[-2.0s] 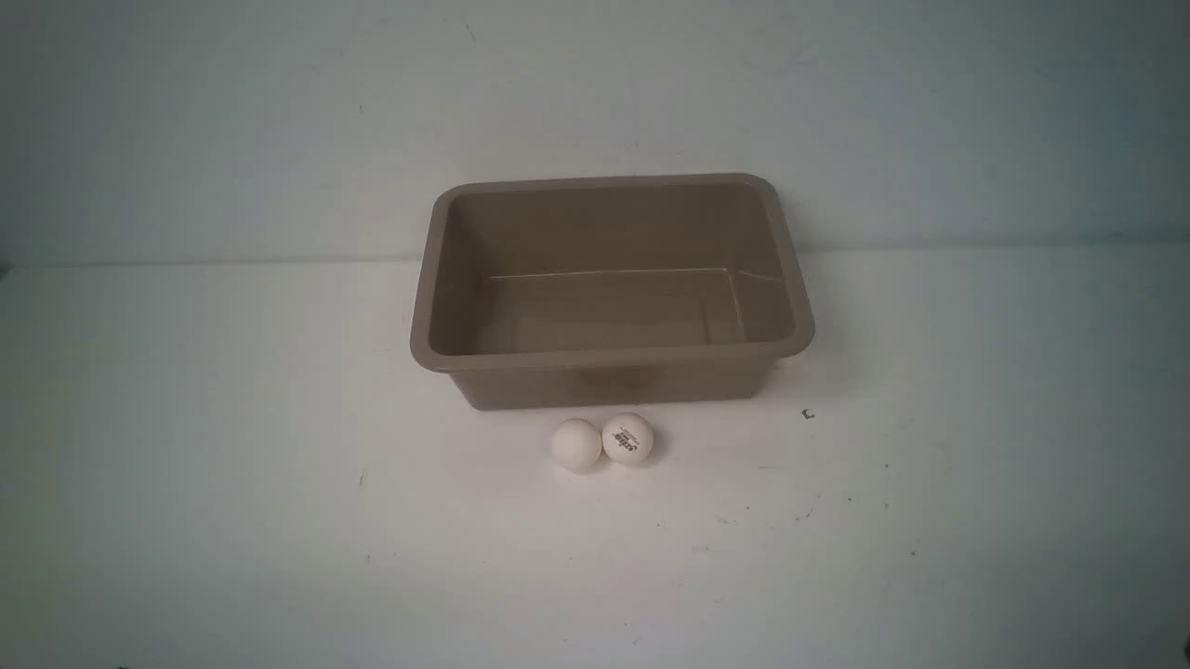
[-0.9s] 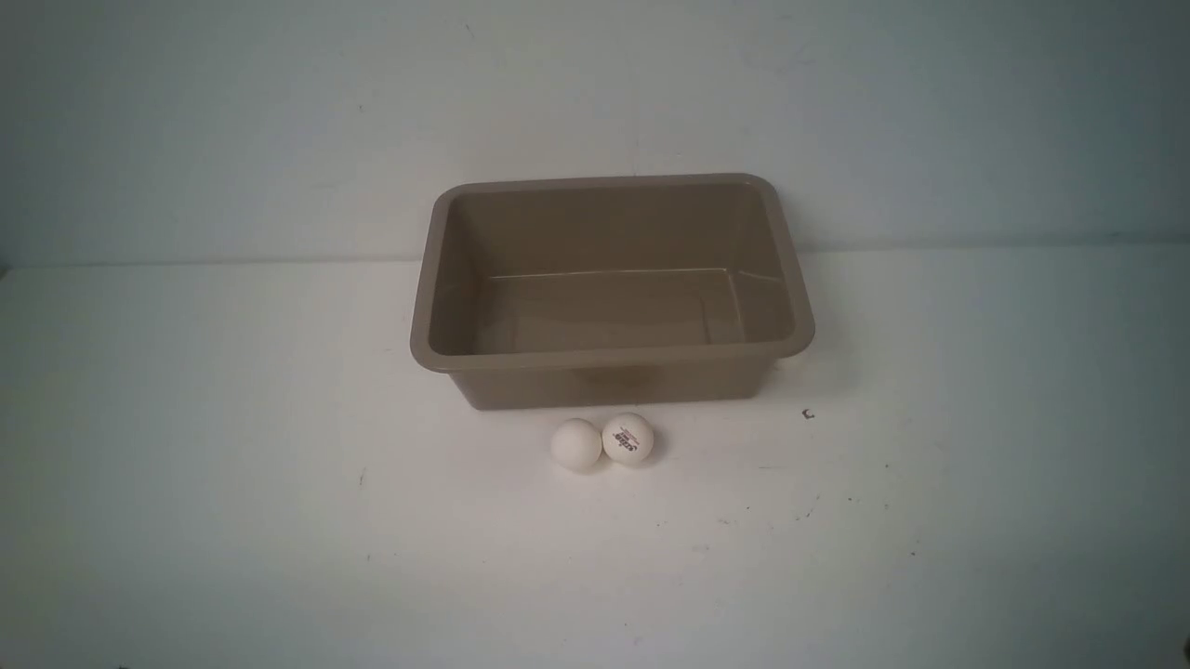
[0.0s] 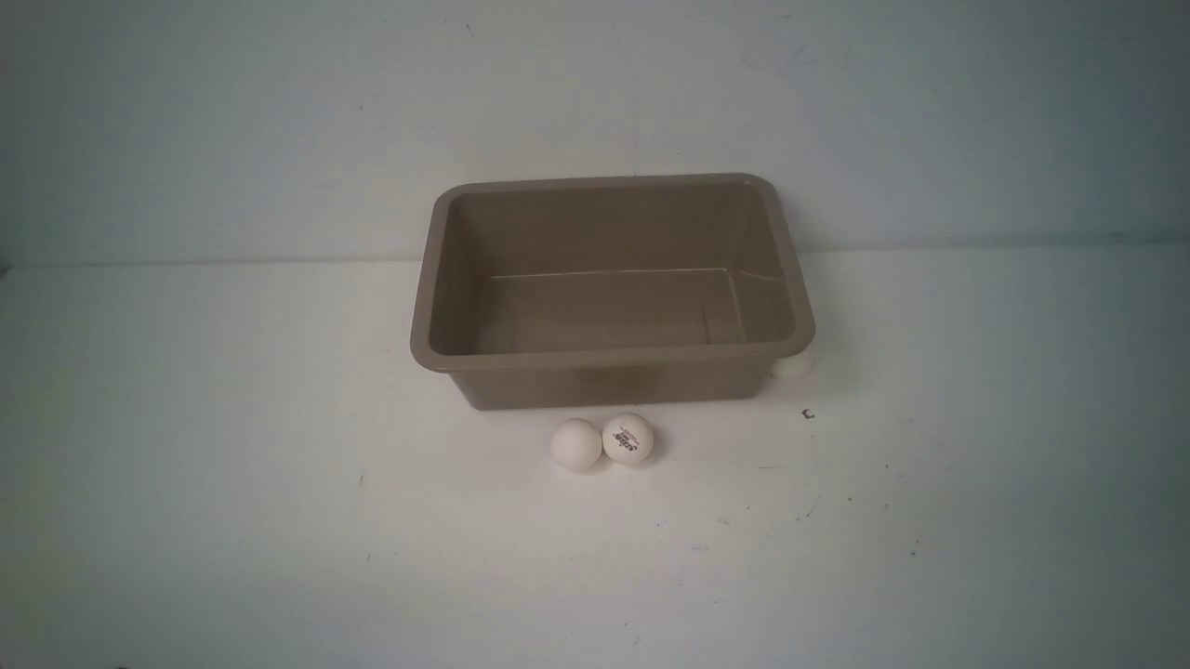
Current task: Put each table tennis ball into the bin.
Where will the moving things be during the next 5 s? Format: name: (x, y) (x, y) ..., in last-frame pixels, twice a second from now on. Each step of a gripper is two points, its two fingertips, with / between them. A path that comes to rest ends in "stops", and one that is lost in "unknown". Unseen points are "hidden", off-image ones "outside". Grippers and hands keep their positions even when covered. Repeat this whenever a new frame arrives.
white table tennis ball: (790, 357) (792, 362) (794, 367) (795, 372) stops
robot's left gripper: outside outside outside (28, 642)/(128, 640) (32, 609)/(114, 596) (117, 541)/(216, 593) (129, 481)/(220, 531) (162, 476)/(248, 521) (159, 467)/(245, 512) stops
robot's right gripper: outside outside outside outside outside outside (1055, 441)/(1126, 385) (931, 323)/(982, 284) (874, 338)/(904, 301) (821, 386)/(847, 354) (797, 375)/(823, 338)

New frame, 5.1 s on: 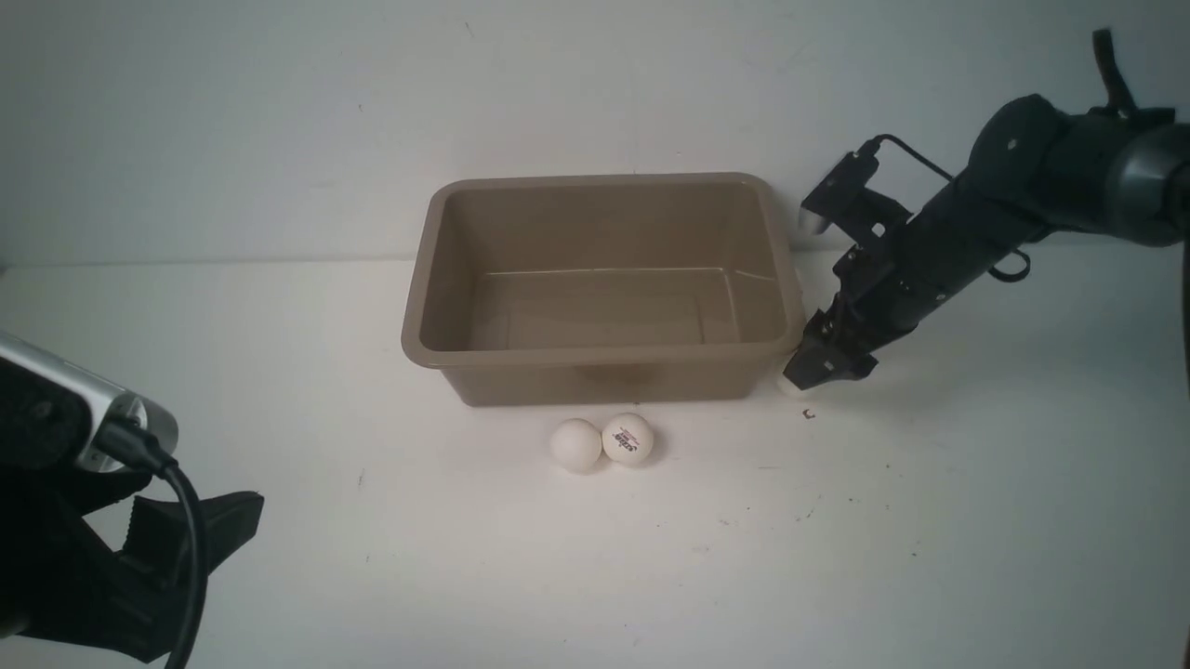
brown plastic bin: (604, 288) (596, 289) (591, 290) (591, 290) (591, 290) (591, 290) (591, 290) (591, 290) (585, 290) stops
white table tennis ball: (800, 377) (796, 371) (810, 366) (830, 357) (809, 338) hidden hidden hidden (770, 333) stops
robot's right gripper: (796, 376)/(823, 340) (784, 381)/(809, 351) (796, 381)/(814, 359) (843, 368)/(859, 348) (845, 305)/(845, 305) (815, 269)/(838, 250) (788, 298)/(815, 282) (774, 274)/(802, 259) (771, 291)/(799, 277) (765, 285)/(794, 273) (779, 286)/(806, 275)

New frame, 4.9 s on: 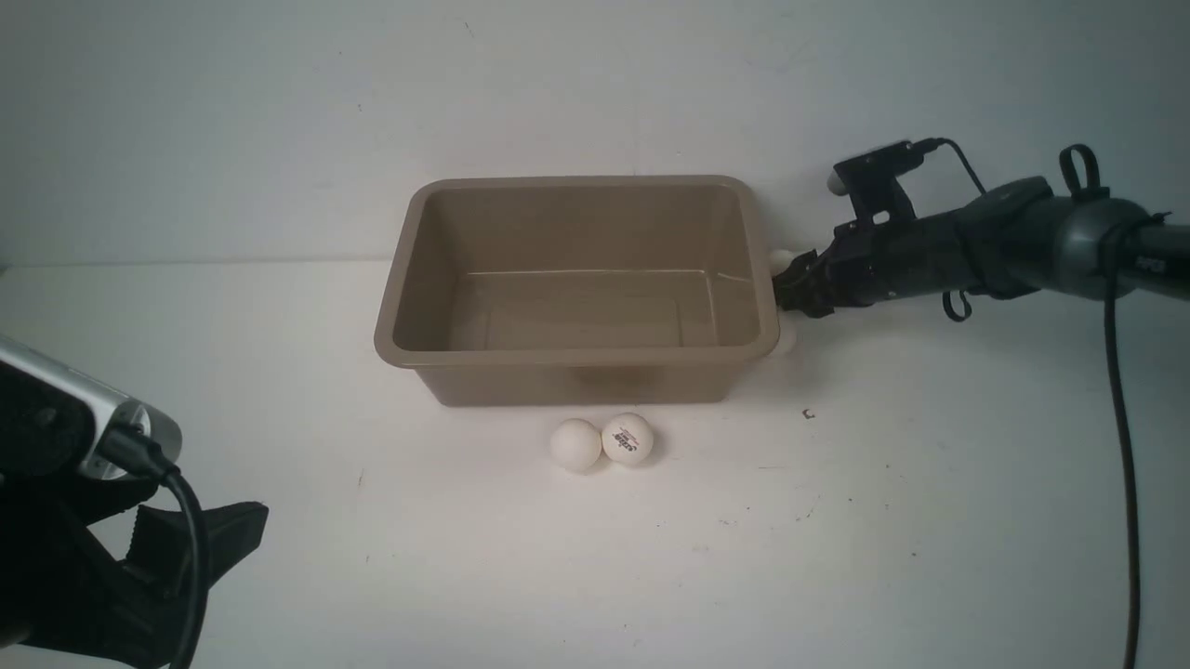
white table tennis ball: (775, 333) (773, 333) (762, 333) (762, 333) (769, 333) (775, 334) (767, 321) (724, 256) (664, 212) (651, 315) (644, 295)
white table tennis ball: (781, 271) (790, 243) (769, 194) (698, 293) (634, 310) (579, 288) (540, 301) (525, 322) (515, 340) (536, 343) (568, 347)
robot's left gripper: (169, 476)/(254, 520) (169, 476)/(254, 520) (169, 476)/(254, 520) (169, 476)/(254, 520) (170, 477)/(255, 521) (171, 477)/(256, 521) (171, 477)/(256, 521) (174, 482)/(258, 527) (181, 484)/(265, 527) (221, 488)/(301, 525) (322, 414)/(388, 457)
robot's right gripper: (775, 289)/(802, 278) (787, 263)/(815, 251) (752, 179)/(777, 160) (687, 276)/(707, 256) (825, 180)/(869, 146) (823, 328)/(846, 286) (761, 350)/(785, 301) (829, 260)/(854, 232) (648, 235)/(669, 207) (631, 204)/(680, 157) (763, 73)/outside

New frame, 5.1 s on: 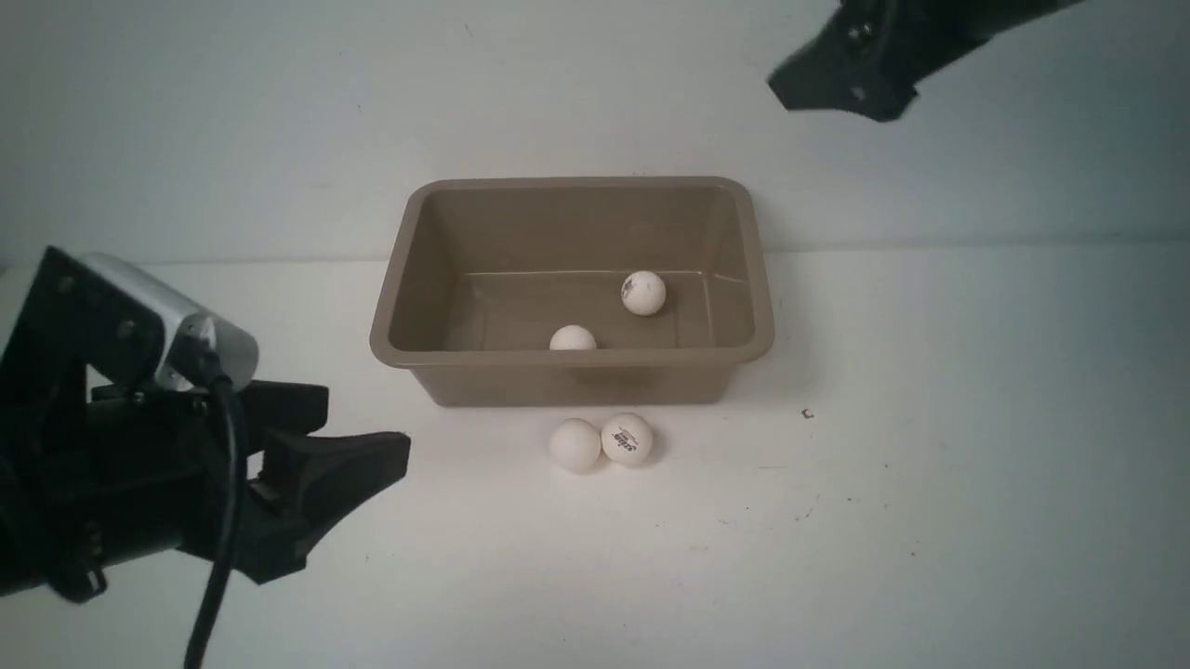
white table tennis ball: (643, 292) (626, 290) (608, 304) (594, 315) (588, 318) (588, 318) (588, 318) (588, 320) (588, 325) stops
white table tennis ball: (576, 444) (576, 444) (576, 444) (576, 444) (587, 441) (606, 404) (550, 225) (490, 271) (485, 270) stops
white table tennis ball: (628, 439) (628, 439) (628, 439) (628, 439) (650, 440) (716, 446) (782, 461) (817, 461) (820, 451) (823, 441) (843, 411)
robot's left gripper: (335, 409)/(399, 453) (381, 387)/(439, 437) (510, 477)/(549, 547) (548, 429)/(593, 472) (556, 437)/(588, 463) (606, 421)/(640, 456) (539, 216)/(572, 249) (532, 119)/(602, 154) outside outside/(677, 30) outside/(680, 36)
robot's right gripper: (784, 94)/(843, 18) (758, 193)/(814, 144) (769, 197)/(821, 144) (770, 198)/(821, 143) (770, 198)/(821, 143) (769, 198)/(819, 143) (790, 201)/(846, 149) (855, 418)/(918, 376) (806, 456)/(863, 419) (788, 442)/(843, 406) (828, 462)/(862, 440)

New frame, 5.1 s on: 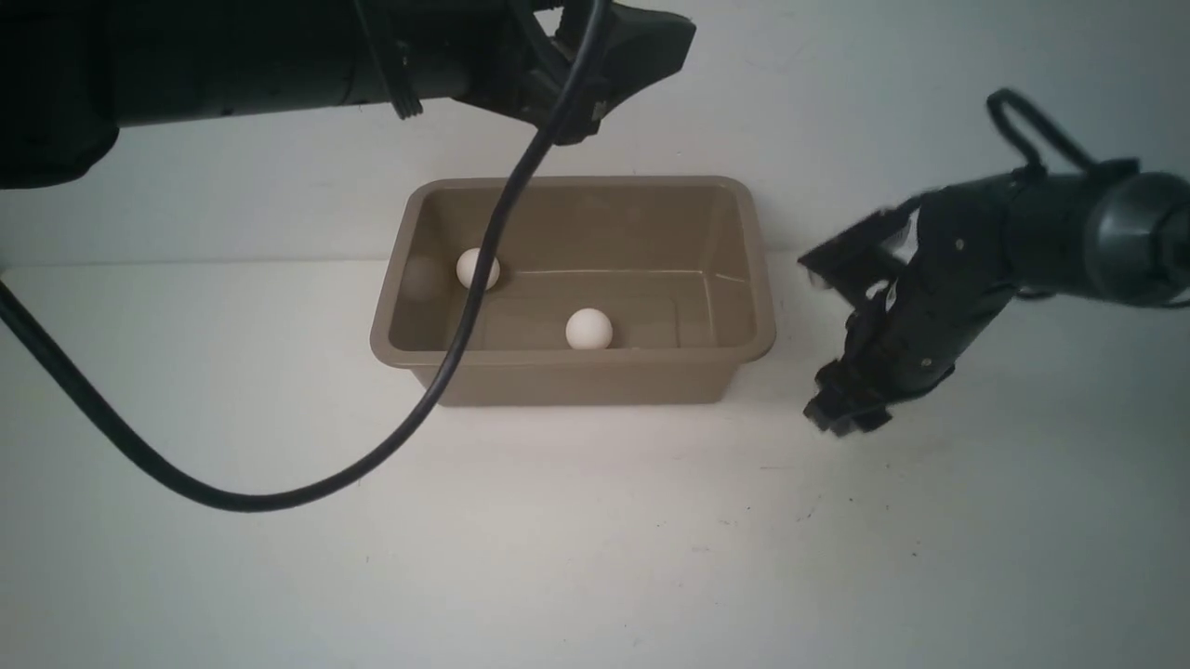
white table tennis ball: (850, 401) (787, 263) (649, 203) (640, 322) (617, 290) (598, 296) (579, 302) stops
robot's left gripper: outside/(682, 39) outside/(685, 43) outside/(697, 61) outside/(653, 73) outside outside outside outside outside outside outside
robot's right gripper: (838, 431)/(873, 405) (695, 294)/(727, 260) (627, 227)/(660, 198) (701, 3)/outside outside outside (1107, 629)/outside (1122, 584)/outside (1122, 584)/outside (1122, 584)/outside (1096, 630)/outside

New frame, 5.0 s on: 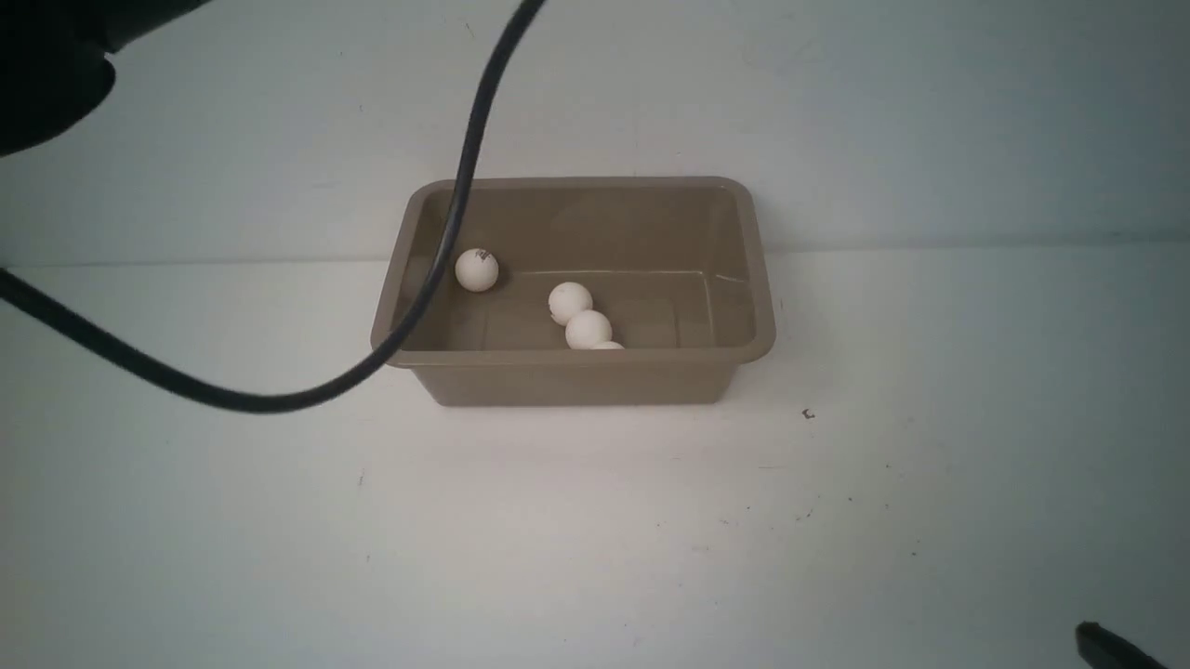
robot's left gripper: outside (322, 206)/(424, 239) outside outside/(39, 541) outside/(119, 632) outside outside stops
robot's right gripper: (1096, 630)/outside outside/(1160, 585) outside/(1141, 616) outside/(1136, 625) outside/(1131, 634) outside/(1131, 635) outside/(1122, 655) outside/(1122, 654) outside/(1136, 629) outside outside

